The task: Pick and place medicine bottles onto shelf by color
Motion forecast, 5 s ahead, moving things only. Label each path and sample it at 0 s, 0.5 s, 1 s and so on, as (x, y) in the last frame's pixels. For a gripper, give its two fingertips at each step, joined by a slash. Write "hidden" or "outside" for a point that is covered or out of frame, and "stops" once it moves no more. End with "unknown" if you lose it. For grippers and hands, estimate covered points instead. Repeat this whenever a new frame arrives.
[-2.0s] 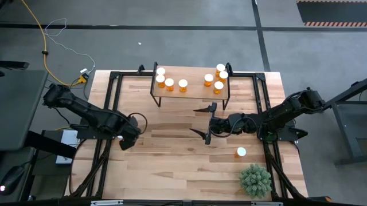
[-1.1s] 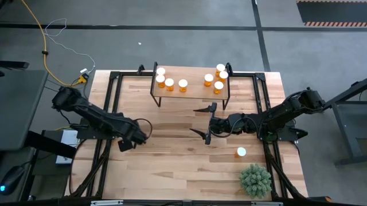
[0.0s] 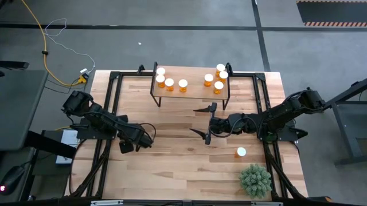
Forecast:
robot's left gripper: (119, 128)/(121, 140) (123, 133)/(125, 145) (122, 133)/(124, 145) (123, 135)/(124, 143) (126, 136)/(127, 144) (145, 134)/(145, 142) (149, 115)/(150, 123) (159, 93)/(162, 101) (159, 87)/(163, 93) stops

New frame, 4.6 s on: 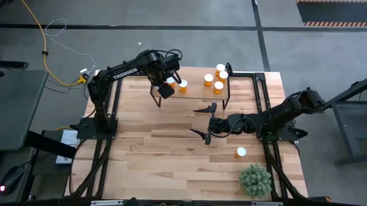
robot's left gripper: (158, 85)/(163, 91) (158, 85)/(162, 91) (157, 83)/(162, 90) (157, 81)/(161, 89) (157, 79)/(162, 86) (167, 68)/(172, 76) (164, 95)/(165, 105) (149, 104)/(149, 114) (144, 109)/(144, 111) (147, 117)/(147, 117) (147, 117)/(147, 117)
robot's right gripper: (190, 129)/(193, 112) (190, 129)/(193, 112) (190, 129)/(193, 112) (190, 129)/(193, 112) (190, 129)/(193, 112) (190, 129)/(193, 112) (190, 130)/(193, 113) (190, 130)/(193, 113) (190, 130)/(193, 113) (198, 127)/(201, 112) (217, 123)/(217, 123)

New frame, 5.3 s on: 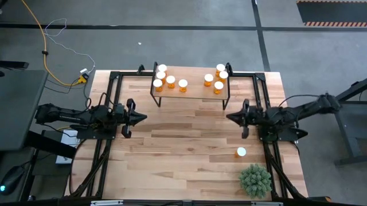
orange medicine bottle with white cap: (240, 152) (240, 152) (240, 152) (240, 152) (240, 152) (240, 152) (234, 151) (228, 150) (217, 145) hidden hidden
robot's right gripper: (226, 116)/(226, 116) (226, 119)/(226, 119) (224, 128)/(225, 127) (240, 145)/(247, 136) (238, 157)/(247, 147) (237, 155)/(246, 147) (237, 154)/(246, 146) (238, 153)/(243, 148) (211, 142)/(214, 134) (199, 98)/(204, 90) (204, 90)/(209, 85)

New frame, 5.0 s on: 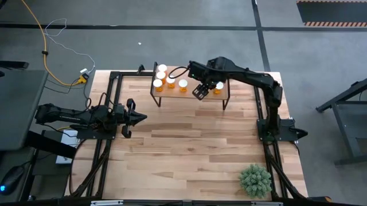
robot's right gripper: (204, 90)/(209, 85) (204, 90)/(210, 85) (203, 89)/(210, 84) (204, 88)/(210, 84) (204, 90)/(211, 85) (203, 87)/(213, 81) (207, 81)/(216, 72) (222, 106)/(229, 97) (226, 111)/(231, 102) (224, 114)/(228, 103) (227, 117)/(229, 106)

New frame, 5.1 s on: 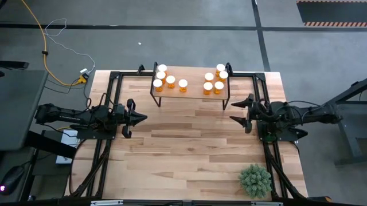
robot's left gripper: (147, 118)/(147, 118) (147, 118)/(147, 118) (147, 118)/(147, 118) (147, 118)/(147, 118) (147, 118)/(147, 118) (147, 118)/(147, 118) (145, 117)/(145, 117) (139, 112)/(139, 112) (144, 118)/(144, 118) (143, 127)/(143, 127) (142, 131)/(142, 131)
robot's right gripper: (229, 116)/(230, 105) (229, 120)/(229, 110) (229, 124)/(229, 113) (228, 118)/(228, 109) (227, 118)/(227, 114) (227, 118)/(227, 117) stops

